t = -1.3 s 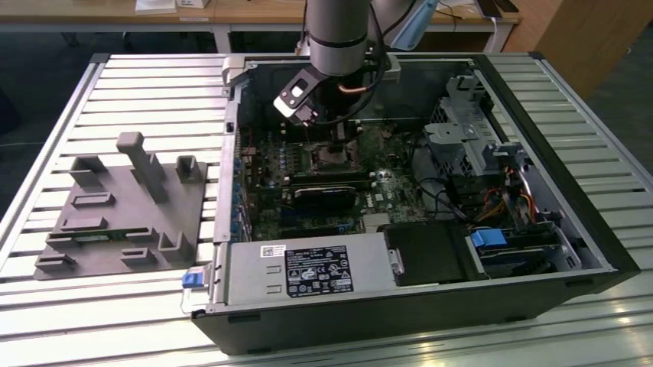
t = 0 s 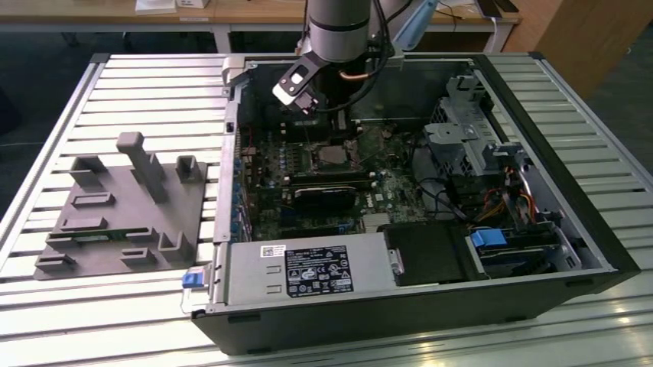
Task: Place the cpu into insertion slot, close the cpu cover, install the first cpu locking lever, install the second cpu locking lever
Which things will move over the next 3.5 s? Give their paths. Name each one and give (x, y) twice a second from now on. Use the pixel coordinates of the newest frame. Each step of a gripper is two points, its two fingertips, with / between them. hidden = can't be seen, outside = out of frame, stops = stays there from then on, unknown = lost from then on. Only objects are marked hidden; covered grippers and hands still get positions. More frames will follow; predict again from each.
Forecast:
gripper: (336, 148)/(336, 148) (336, 144)/(336, 143) (337, 144)/(337, 143) (337, 146)/(337, 146) (343, 146)/(343, 146) (347, 143)/(347, 143) (350, 141)/(349, 141) (354, 141)/(354, 141)

